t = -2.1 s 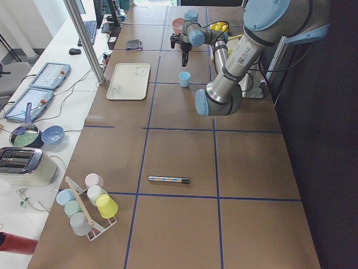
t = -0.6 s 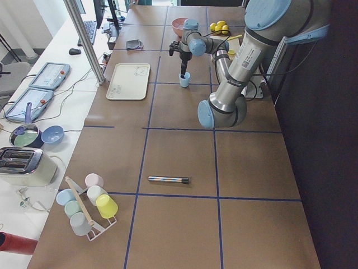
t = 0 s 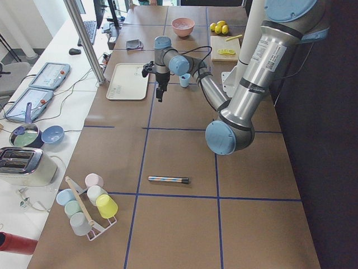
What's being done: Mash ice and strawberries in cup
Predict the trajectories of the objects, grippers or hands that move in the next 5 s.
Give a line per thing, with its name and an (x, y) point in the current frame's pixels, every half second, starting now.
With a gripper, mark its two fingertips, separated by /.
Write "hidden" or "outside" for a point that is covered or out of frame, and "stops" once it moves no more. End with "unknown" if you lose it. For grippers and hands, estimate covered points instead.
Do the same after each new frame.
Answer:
steel muddler with black tip: (169, 180) (169, 180) (169, 180) (169, 180) (169, 180) (169, 180) (168, 178) (166, 172) hidden hidden hidden
robot's left gripper: (161, 101)/(165, 92) (136, 138)/(144, 125) (132, 169)/(140, 154) (134, 184)/(141, 168) (150, 185)/(155, 169) (159, 186)/(163, 171) (161, 185)/(164, 174) (159, 173)/(161, 169) (144, 133)/(147, 129) (141, 91)/(145, 88) (150, 64)/(155, 62)

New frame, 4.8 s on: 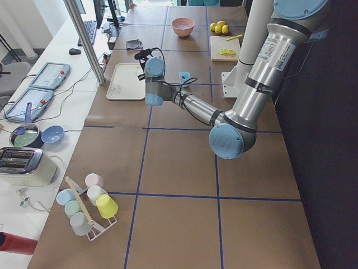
steel muddler with black tip: hidden hidden hidden (181, 58) (182, 61) (184, 64) (185, 66) (186, 67) (183, 63) (183, 57) (184, 51)
robot's left gripper: (147, 75)/(151, 73) (157, 52)/(161, 51) (173, 44)/(177, 44) (176, 51)/(180, 50) (181, 55)/(185, 54) (183, 58)/(187, 57) (186, 59)/(190, 59) (186, 60)/(190, 59) (182, 56)/(186, 56) (179, 47)/(183, 46) (181, 40)/(184, 39)

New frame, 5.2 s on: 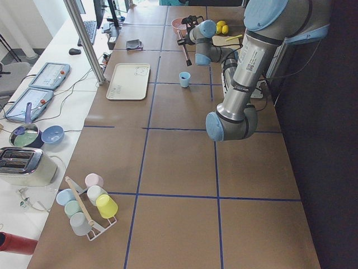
steel muddler with black tip: (184, 48) (178, 65) (168, 85) (154, 110) (158, 134) (163, 159) (167, 180) (169, 179) stops
robot's left gripper: (180, 44)/(184, 43) (175, 60)/(178, 59) (163, 82)/(166, 80) (141, 114)/(143, 111) (148, 150)/(150, 145) (160, 173)/(161, 168) (160, 184)/(160, 179) (162, 183)/(162, 178) (164, 182)/(164, 176) (162, 181)/(165, 166) (155, 189)/(160, 172)

